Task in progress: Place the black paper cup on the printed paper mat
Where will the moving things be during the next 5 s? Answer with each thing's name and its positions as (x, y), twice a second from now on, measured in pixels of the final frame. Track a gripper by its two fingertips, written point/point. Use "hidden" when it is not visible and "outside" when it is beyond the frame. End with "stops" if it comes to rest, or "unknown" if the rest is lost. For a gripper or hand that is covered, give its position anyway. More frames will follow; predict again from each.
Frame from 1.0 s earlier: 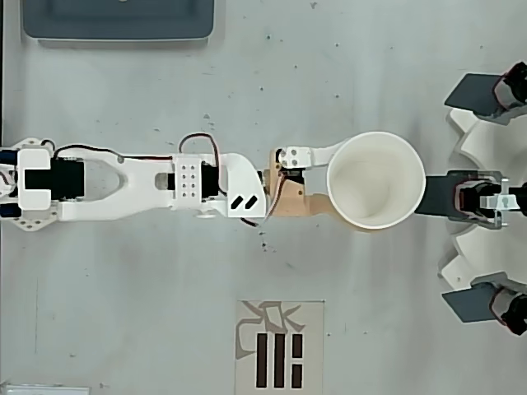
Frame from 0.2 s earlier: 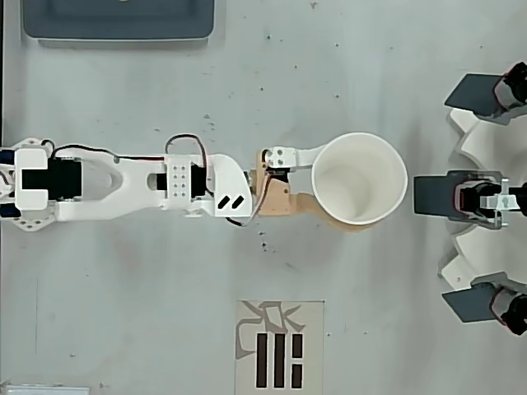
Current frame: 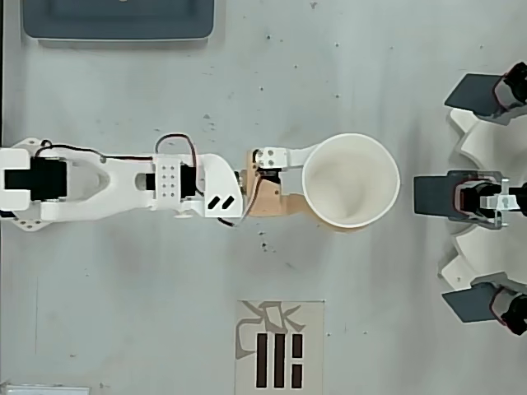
black paper cup with white interior: (351, 180) (314, 182) (274, 198) (249, 235) (230, 274) (230, 322) (243, 355) (266, 370) (281, 374) stops
gripper: (348, 187)/(348, 182) (312, 188)/(312, 183) (273, 188)/(273, 183) (254, 216)/(254, 211) (234, 275)/(235, 271) (231, 322)/(234, 317) (251, 349)/(254, 344) (272, 367)/(274, 363) (286, 373)/(289, 369) (286, 373)/(288, 369) (280, 384)/(297, 362)

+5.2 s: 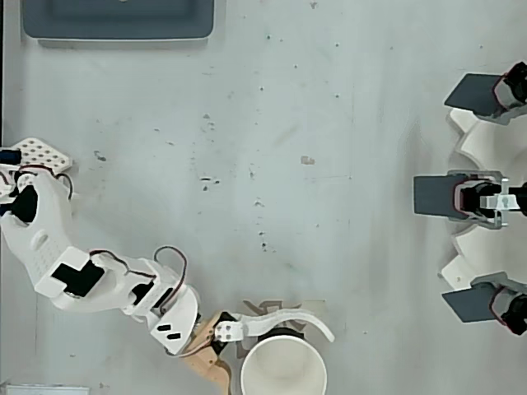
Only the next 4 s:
gripper: (268, 393)/(300, 356) (241, 379)/(289, 324) (215, 365)/(266, 309) (188, 353)/(233, 303) (202, 324)/(218, 298) (231, 239)/(235, 221) (274, 181)/(273, 164) (331, 178)/(330, 163) (365, 176)/(365, 169)

